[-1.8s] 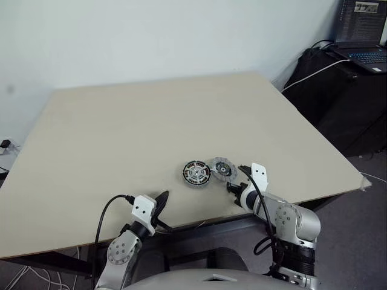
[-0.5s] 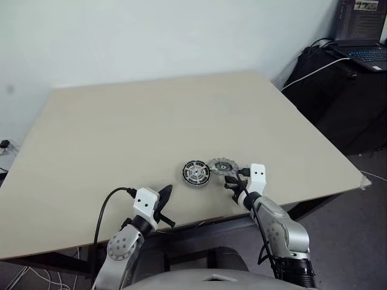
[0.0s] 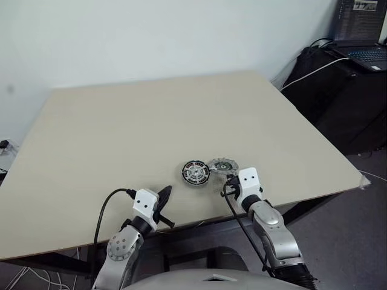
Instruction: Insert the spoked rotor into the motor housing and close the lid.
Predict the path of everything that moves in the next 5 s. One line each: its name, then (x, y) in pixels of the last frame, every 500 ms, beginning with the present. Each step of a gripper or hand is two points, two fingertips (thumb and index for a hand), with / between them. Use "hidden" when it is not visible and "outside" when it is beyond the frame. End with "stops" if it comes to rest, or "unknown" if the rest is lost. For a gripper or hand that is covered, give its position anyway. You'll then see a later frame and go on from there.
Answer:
round grey lid: (224, 166) (224, 166) (221, 162) (218, 156) (215, 156) (212, 156) (202, 159) (193, 165) stops
left gripper: (169, 185)/(171, 186) (169, 186)/(172, 187) (169, 188)/(171, 188) (169, 188)/(172, 189) (171, 185)/(173, 185) (173, 182)/(175, 182) (176, 178)/(178, 179) (176, 176)/(178, 177) (174, 176)/(177, 177) stops
right gripper: (228, 175)/(230, 175) (228, 175)/(230, 174) (223, 169)/(225, 169) (219, 163)/(220, 163) (217, 161)/(219, 160) (216, 159)/(217, 157) (203, 157)/(205, 156) (196, 154)/(200, 151) (195, 149)/(203, 143) (185, 167)/(196, 158) (184, 167)/(197, 154)

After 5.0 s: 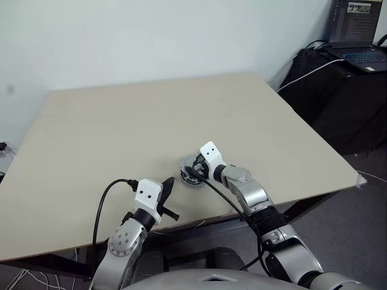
round motor housing with spoked rotor: (194, 173) (195, 173) (196, 175) (198, 177) (198, 178) stops
round grey lid: (193, 166) (195, 167) (196, 168) (198, 172) (198, 172) (198, 177) stops
left gripper: (172, 177)/(174, 178) (171, 177)/(174, 177) (171, 176)/(174, 177) (171, 176)/(174, 177) (171, 176)/(174, 177) (171, 176)/(174, 177) (171, 177)/(174, 177) (171, 177)/(174, 178) (171, 177)/(174, 178) (171, 177)/(174, 178) (165, 169)/(167, 170)
right gripper: (184, 167)/(197, 154) (186, 167)/(199, 155) (188, 169)/(201, 157) (191, 174)/(203, 162) (191, 173)/(203, 162) (192, 180)/(202, 166) stops

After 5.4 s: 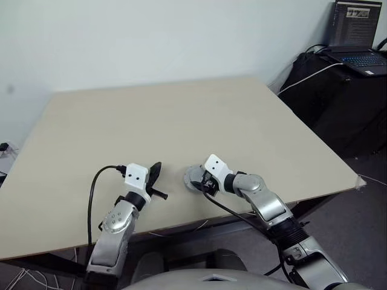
left gripper: (159, 162)/(161, 163) (177, 158)/(179, 159) (188, 167)/(189, 169) (188, 174)/(189, 176) (191, 174)/(192, 176) stops
right gripper: (190, 182)/(201, 166) (191, 182)/(201, 166) (190, 182)/(200, 167) (190, 182)/(200, 167) (190, 184)/(204, 168) (194, 187)/(209, 171) (198, 178)/(214, 165) (205, 176)/(222, 180) (210, 179)/(220, 189) (207, 178)/(218, 191) (203, 177)/(212, 192)

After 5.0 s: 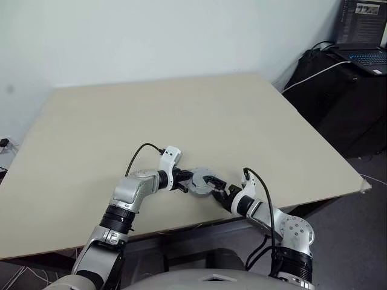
round motor housing with spoked rotor: (201, 184) (199, 181) (197, 181) (196, 182) (191, 181) (188, 172) (178, 167) (171, 177) (169, 179) (161, 170) (151, 160)
round grey lid: (201, 181) (198, 178) (197, 178) (196, 179) (191, 178) (188, 168) (178, 163) (171, 173) (169, 176) (161, 167) (151, 157)
left gripper: (192, 173)/(193, 175) (189, 173)/(189, 175) (187, 172)/(188, 174) (186, 169)/(187, 171) (177, 165)/(178, 166) (149, 183)/(150, 177) (165, 182)/(165, 175) (167, 184)/(167, 172) (166, 182)/(167, 170) (158, 174)/(159, 162) (149, 163)/(150, 152)
right gripper: (203, 177)/(212, 192) (204, 168)/(212, 187) (203, 178)/(208, 188) (202, 180)/(206, 189) (199, 179)/(202, 187) (197, 171)/(200, 179) (188, 166)/(192, 174) (182, 175)/(187, 184) (180, 177)/(184, 186) (184, 178)/(192, 180) (189, 181)/(202, 174)

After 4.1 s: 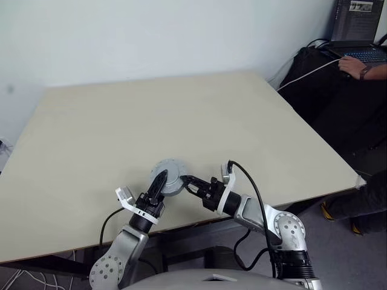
round motor housing with spoked rotor: (169, 179) (159, 168) (149, 158) (140, 147) (135, 141) (137, 148) (135, 152) stops
round grey lid: (169, 176) (159, 165) (149, 155) (140, 144) (135, 138) (137, 145) (135, 149) stops
left gripper: (166, 182)/(167, 170) (157, 172)/(157, 160) (148, 161)/(148, 150) (139, 151)/(139, 140) (134, 143)/(134, 132) (137, 149)/(138, 137) (134, 157)/(136, 144) (129, 177)/(135, 165) (131, 184)/(152, 177) (130, 181)/(155, 182) (130, 182)/(156, 185)
right gripper: (180, 176)/(184, 185) (185, 179)/(194, 179) (190, 182)/(204, 173) (194, 184)/(212, 167) (196, 184)/(214, 168) (194, 185)/(213, 169) (193, 187)/(213, 171) (192, 189)/(211, 175) (197, 185)/(216, 172) (205, 179)/(227, 170) (209, 179)/(232, 172)
human hand: (346, 57)/(340, 59) (348, 59)/(341, 62) (349, 61)/(343, 64) (351, 63)/(344, 66) outside outside outside outside outside outside outside

